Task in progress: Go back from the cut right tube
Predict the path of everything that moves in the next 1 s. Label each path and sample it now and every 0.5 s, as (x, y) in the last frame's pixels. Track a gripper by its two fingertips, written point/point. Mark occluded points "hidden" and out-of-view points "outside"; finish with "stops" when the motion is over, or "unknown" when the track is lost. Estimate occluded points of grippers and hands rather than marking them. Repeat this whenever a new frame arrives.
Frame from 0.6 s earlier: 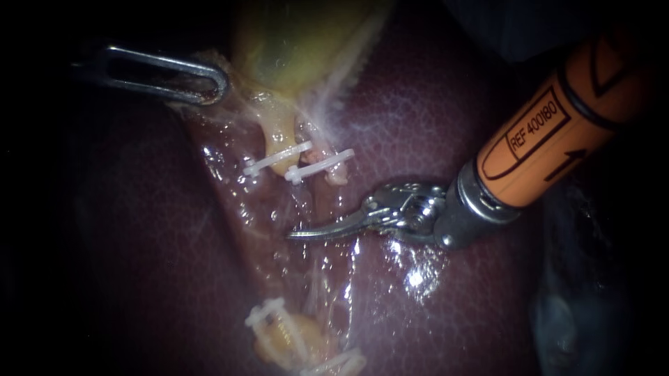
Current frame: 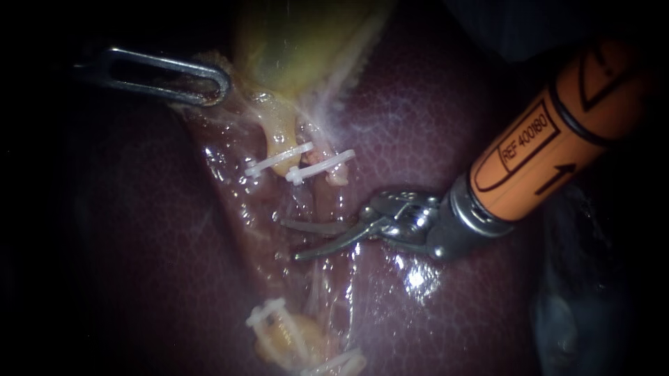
right gripper: (276, 219)/(293, 258) (354, 190)/(360, 252) (393, 186)/(396, 253)

